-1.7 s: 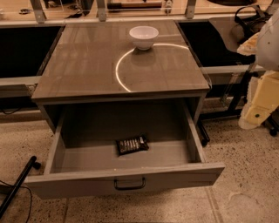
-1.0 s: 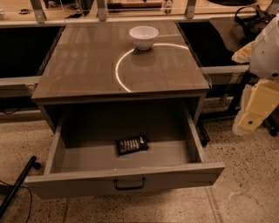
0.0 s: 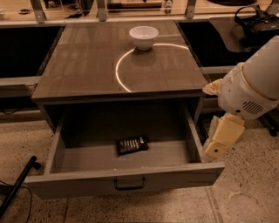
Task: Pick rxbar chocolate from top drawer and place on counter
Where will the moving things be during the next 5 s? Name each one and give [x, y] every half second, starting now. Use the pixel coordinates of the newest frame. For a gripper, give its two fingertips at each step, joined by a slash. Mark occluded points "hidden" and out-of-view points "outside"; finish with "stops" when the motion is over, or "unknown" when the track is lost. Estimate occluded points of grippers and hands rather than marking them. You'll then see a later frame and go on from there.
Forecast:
robot gripper with yellow fingers: [205, 159]/[204, 90] [184, 163]/[185, 103] [171, 165]/[172, 111] [163, 166]/[165, 115] [155, 158]/[158, 111] [147, 153]/[153, 110] [138, 154]/[144, 111] [131, 157]/[136, 114] [127, 160]/[131, 118] [126, 164]/[129, 122] [126, 165]/[129, 125]

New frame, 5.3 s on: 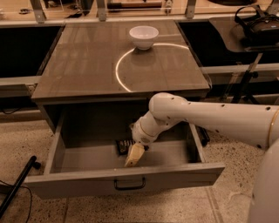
black rxbar chocolate bar: [132, 145] [132, 145] [132, 149] [133, 151] [137, 149] [143, 142] [146, 136] [152, 115] [159, 77] [160, 70] [159, 65]
robot gripper with yellow fingers: [128, 166]/[130, 126] [127, 160]/[128, 134] [125, 155]/[125, 142] [127, 149]/[126, 144] [132, 145]/[130, 141] [137, 137]/[136, 134] [141, 130]/[139, 127] [145, 109]/[143, 106] [153, 70]/[151, 67] [154, 63]/[152, 60] [153, 58]/[151, 55]

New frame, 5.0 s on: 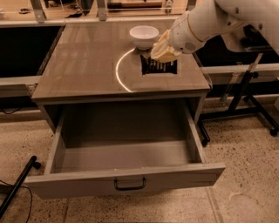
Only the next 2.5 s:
black rxbar chocolate bar: [159, 65] [157, 62] [155, 59] [153, 59] [150, 64] [149, 67]
robot gripper with yellow fingers: [153, 58]/[151, 55] [151, 55]/[149, 53] [149, 53]/[148, 50] [148, 54]/[148, 47] [150, 61]/[152, 41] [151, 66]/[155, 37]

